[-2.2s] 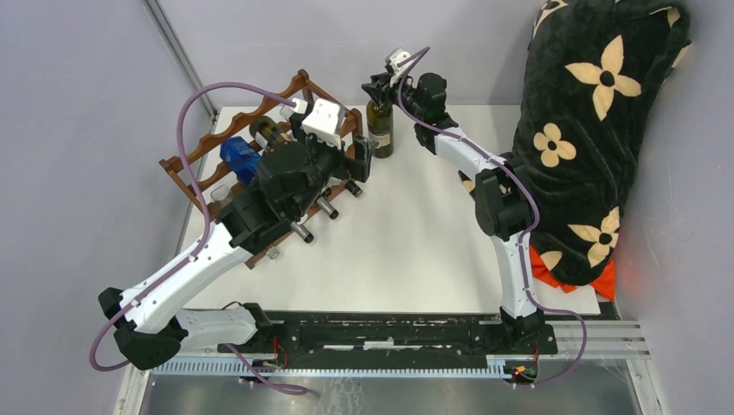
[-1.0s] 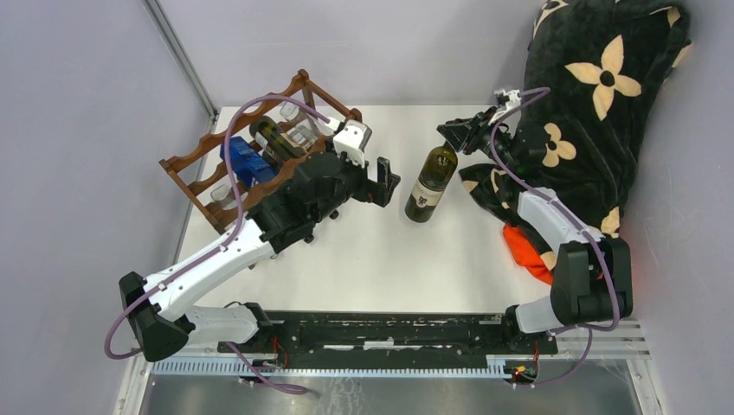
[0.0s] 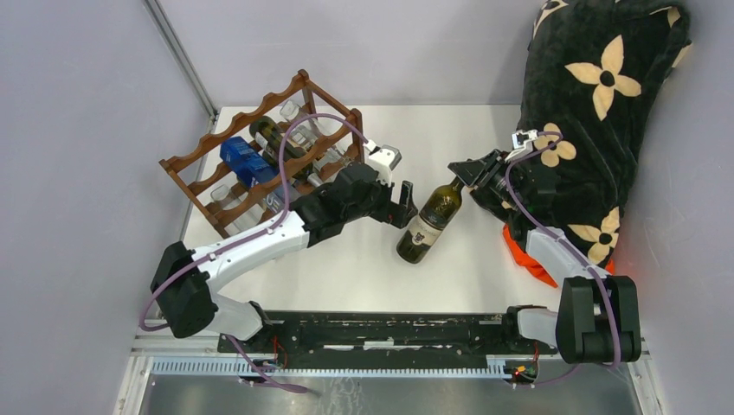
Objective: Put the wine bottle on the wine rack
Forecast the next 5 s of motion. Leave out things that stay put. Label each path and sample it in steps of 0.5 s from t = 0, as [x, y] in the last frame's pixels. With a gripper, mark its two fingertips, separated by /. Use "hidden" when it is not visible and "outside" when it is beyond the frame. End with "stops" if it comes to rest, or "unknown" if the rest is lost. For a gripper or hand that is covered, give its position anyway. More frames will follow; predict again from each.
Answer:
green wine bottle with cream label: [432, 220] [430, 221] [431, 222] [430, 223] [429, 222] [428, 220] [418, 229] [405, 231] [401, 233] stops
robot's left gripper: [388, 197]/[416, 210] [393, 204]/[420, 217] [407, 208]/[432, 221] [417, 213]/[438, 231] [416, 223]/[435, 242] [417, 222]/[433, 241] [402, 228]/[415, 250] [388, 228]/[401, 249] [383, 230]/[395, 252] stops
robot's right gripper: [451, 163]/[456, 163] [452, 165]/[457, 166] [457, 167]/[461, 169] [457, 166]/[461, 168] [457, 166]/[461, 168] [457, 165]/[461, 168] [447, 176]/[461, 180] [452, 193]/[470, 187] [458, 203]/[474, 185] [462, 230]/[461, 198] [447, 236]/[438, 207]

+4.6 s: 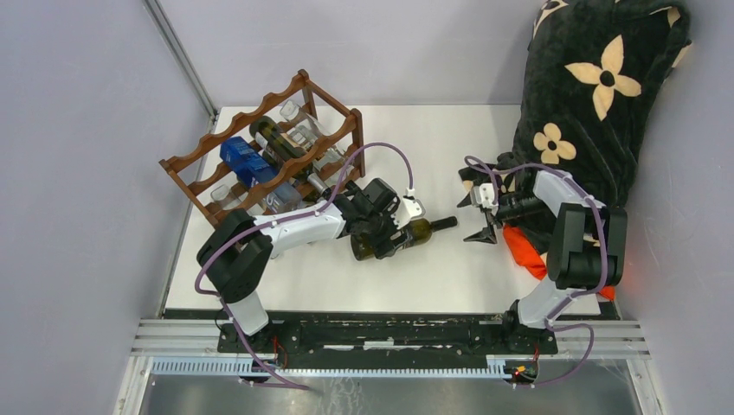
green wine bottle with cream label: [399, 236] [399, 237] [399, 239] [404, 237] [409, 234] [411, 229] [412, 226] [413, 223] [415, 222] [418, 225] [422, 231]
robot's left gripper: [382, 231]/[392, 254] [382, 231]/[392, 254] [382, 234]/[393, 257] [385, 234]/[395, 257] [387, 224]/[400, 250] [385, 214]/[400, 242] [384, 210]/[401, 238] [383, 207]/[400, 234] [384, 207]/[397, 236] [389, 216]/[397, 246] [387, 224]/[392, 254]
robot's right gripper: [463, 239]/[457, 207] [442, 234]/[434, 209] [435, 240]/[430, 225] [435, 239]/[431, 230] [444, 234]/[441, 224] [446, 235]/[444, 224] [446, 231]/[444, 220] [447, 226]/[445, 214] [449, 229]/[448, 218] [452, 231]/[452, 220] [456, 235]/[455, 224]

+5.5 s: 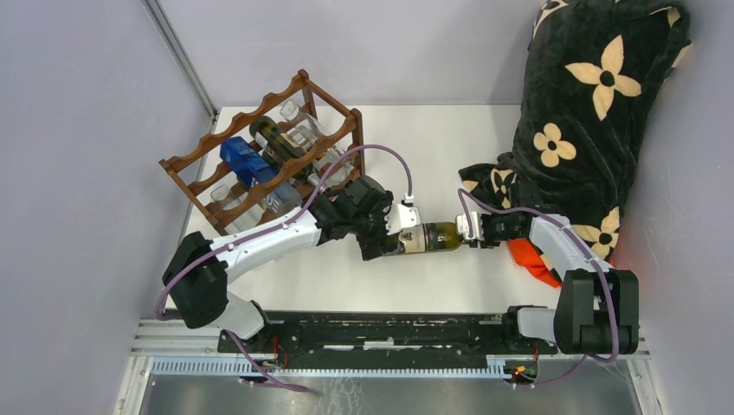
green wine bottle with cream label: [425, 238] [429, 235] [428, 232] [428, 227] [427, 222] [426, 217] [425, 213] [425, 213] [421, 218] [403, 227] [377, 234]
wooden wine rack with bottles: [268, 169] [268, 169] [268, 169] [268, 169] [268, 169] [268, 169] [268, 169] [275, 166] [294, 155] [303, 150] [304, 149]
robot's left gripper: [380, 220]/[385, 252] [372, 219]/[378, 252] [367, 161]/[391, 188] [332, 109]/[363, 113] [320, 99]/[343, 88] [321, 104]/[340, 88] [338, 109]/[344, 103] [344, 106]/[350, 100] [369, 99]/[375, 93] [381, 109]/[398, 92] [351, 81]/[375, 64]
robot's right gripper: [463, 241]/[462, 230] [467, 242]/[466, 230] [466, 242]/[466, 231] [465, 240]/[466, 229] [464, 235]/[465, 224] [462, 234]/[464, 223] [462, 231]/[463, 220] [461, 231]/[463, 220] [458, 236]/[459, 225] [438, 248]/[439, 237] [418, 254]/[419, 243]

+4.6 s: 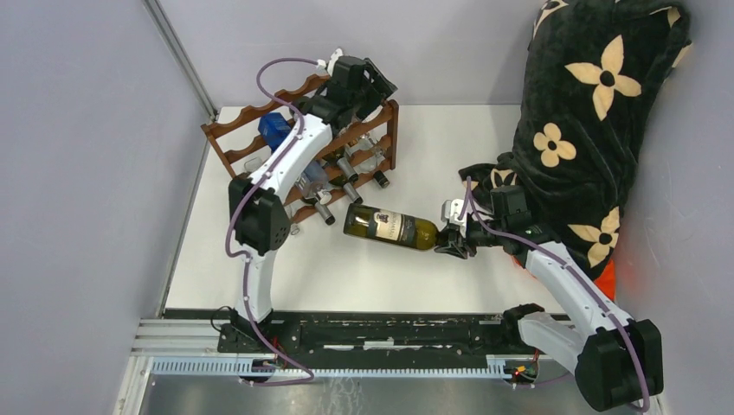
green wine bottle with cream label: [397, 229] [369, 236] [338, 231] [309, 216] [300, 211] [291, 205] [283, 199] [273, 192] [267, 188] stops
robot's left gripper: [377, 106]/[395, 88] [340, 84]/[367, 69] [258, 114]/[295, 110] [235, 136]/[274, 130] stops
robot's right gripper: [434, 248]/[435, 237] [412, 257]/[413, 246] [372, 264]/[375, 254] [341, 253]/[347, 245] [329, 246]/[336, 240] [309, 240]/[318, 235] [297, 228]/[306, 224] [283, 220]/[293, 216] [276, 213]/[286, 210] [271, 208]/[281, 204] [272, 205]/[282, 202]

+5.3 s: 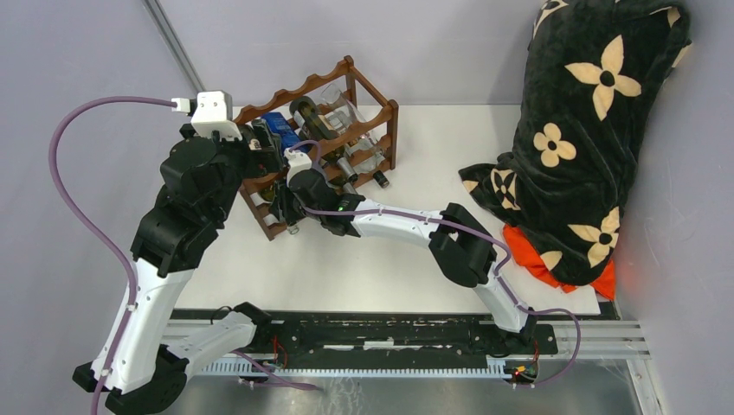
robot's left gripper: [235, 138]/[278, 135] [236, 138]/[278, 135] [236, 138]/[278, 135] [236, 138]/[278, 135] [236, 137]/[278, 134] [236, 136]/[278, 134] [235, 137]/[277, 135] [239, 137]/[279, 135] [257, 130]/[295, 130] [262, 119]/[299, 120] [253, 112]/[290, 112]
robot's right gripper: [272, 205]/[282, 202] [271, 205]/[281, 202] [269, 203]/[281, 200] [270, 196]/[280, 193] [264, 192]/[276, 189] [257, 184]/[273, 179] [268, 189]/[283, 181] [303, 216]/[312, 193] [403, 170]/[424, 137] [508, 94]/[551, 78] [532, 81]/[583, 73]

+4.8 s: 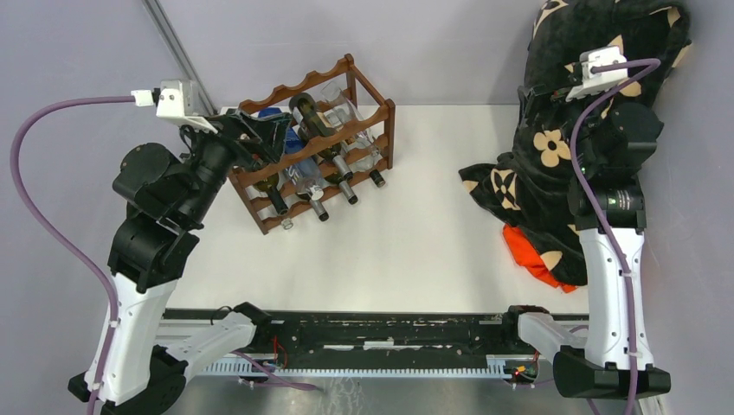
robot's right gripper: [524, 86]/[573, 73] [537, 78]/[588, 72] [534, 78]/[585, 73] [532, 81]/[581, 77] stops

